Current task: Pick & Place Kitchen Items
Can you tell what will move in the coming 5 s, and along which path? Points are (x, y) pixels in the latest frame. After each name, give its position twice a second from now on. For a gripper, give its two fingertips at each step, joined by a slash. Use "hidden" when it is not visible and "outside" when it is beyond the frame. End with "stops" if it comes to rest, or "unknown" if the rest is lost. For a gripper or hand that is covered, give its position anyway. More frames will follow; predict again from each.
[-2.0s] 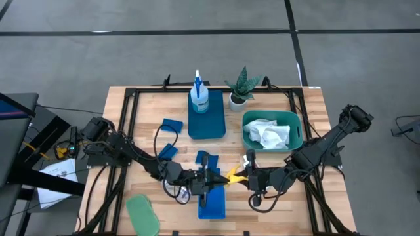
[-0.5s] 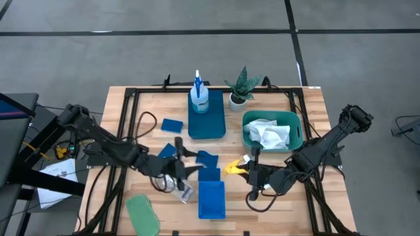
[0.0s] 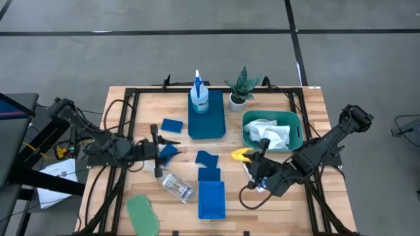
yellow cloth: (241, 155) (262, 132) (266, 129) (269, 127) hidden hidden hidden hidden hidden hidden hidden
robot's right gripper: (238, 154)/(238, 153) (263, 129)/(263, 129) (269, 123)/(269, 123) (272, 125)/(272, 125) (282, 124)/(282, 124) (276, 132)/(276, 132) (282, 133)/(283, 133) (282, 133)/(282, 133) (281, 133)/(283, 132) (279, 134)/(283, 130) (277, 131)/(285, 125)

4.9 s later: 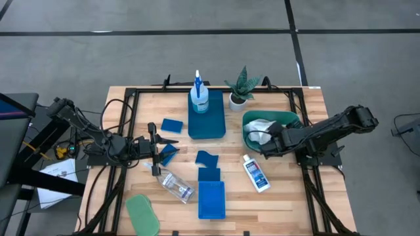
robot's right gripper: (278, 133)/(286, 127) (270, 132)/(278, 125) (271, 130)/(280, 124) (270, 127)/(279, 122) (271, 128)/(280, 123) (264, 151)/(270, 144) (252, 165)/(258, 158) (253, 176)/(261, 169) (259, 189)/(268, 183) (260, 199)/(269, 192) (262, 200)/(271, 193)

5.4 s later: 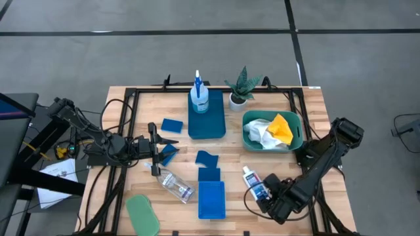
white bottle with blue label: (256, 186) (255, 186) (255, 186) (255, 186) (254, 186) (248, 187) (240, 186) (232, 178) (225, 169) (217, 159) (210, 155)
robot's left gripper: (179, 142)/(180, 149) (179, 143)/(180, 150) (179, 143)/(180, 150) (179, 143)/(180, 150) (179, 143)/(180, 150) (179, 143)/(180, 150) (182, 154)/(182, 161) (184, 162)/(183, 169) (187, 162)/(185, 175) (187, 156)/(186, 170) (186, 153)/(187, 166)
robot's right gripper: (261, 199)/(274, 190) (260, 200)/(272, 192) (257, 200)/(269, 192) (259, 199)/(268, 192) (258, 199)/(267, 193) (253, 201)/(260, 193) (247, 201)/(251, 190) (237, 199)/(239, 185) (228, 179)/(231, 165) (225, 161)/(229, 148) (223, 151)/(227, 142)

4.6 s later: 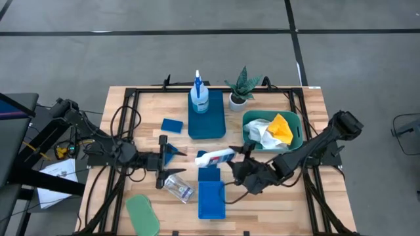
white bottle with blue label: (216, 157) (208, 154) (209, 156) (208, 157) (208, 157) (208, 158) (209, 158) (209, 159) (209, 160) (208, 157) (203, 151)
robot's left gripper: (187, 156)/(186, 170) (186, 149)/(189, 163) (186, 149)/(190, 162) (188, 159)/(190, 173) (192, 158)/(193, 171) (192, 159)/(193, 169) (192, 163)/(193, 169) (193, 161)/(194, 167) (193, 162)/(194, 168) (193, 159)/(194, 165) (189, 147)/(191, 152)
robot's right gripper: (226, 159)/(229, 147) (221, 152)/(226, 143) (223, 153)/(227, 144) (221, 155)/(225, 145) (221, 155)/(225, 145) (221, 155)/(225, 145) (221, 155)/(225, 145) (221, 155)/(225, 145) (221, 159)/(226, 149) (222, 162)/(229, 150) (228, 166)/(238, 153)

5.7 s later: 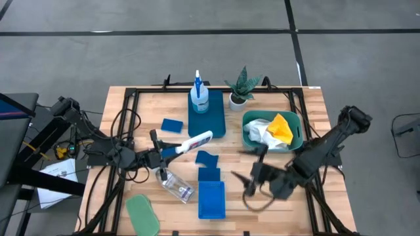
white bottle with blue label: (196, 142) (196, 144) (197, 145) (200, 144) (207, 141) (215, 137) (222, 131) (225, 126) (224, 125) (221, 121) (219, 114)
robot's left gripper: (182, 145)/(183, 151) (182, 146)/(183, 151) (182, 146)/(184, 152) (186, 146)/(187, 151) (199, 147)/(200, 153) (215, 135)/(214, 141) (223, 126)/(221, 131) (228, 120)/(227, 125) (228, 119)/(227, 125) (222, 111)/(221, 116) (217, 108)/(216, 113)
robot's right gripper: (232, 170)/(238, 151) (252, 156)/(258, 139) (253, 157)/(259, 140) (253, 157)/(258, 140) (253, 158)/(258, 141) (255, 163)/(259, 145) stops

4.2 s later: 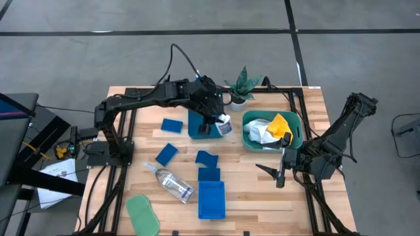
white bottle with blue label: (223, 125) (220, 118) (217, 111) (215, 105) (214, 103) (214, 102) (214, 101) (213, 100) (215, 99) stops
robot's left gripper: (225, 116)/(224, 122) (219, 110)/(219, 115) (217, 107)/(216, 111) (216, 96)/(216, 101) (216, 96)/(216, 101) (217, 93)/(218, 97) (215, 93)/(217, 97) (215, 92)/(216, 97) (214, 91)/(216, 98) (217, 91)/(219, 99) (218, 93)/(220, 101)

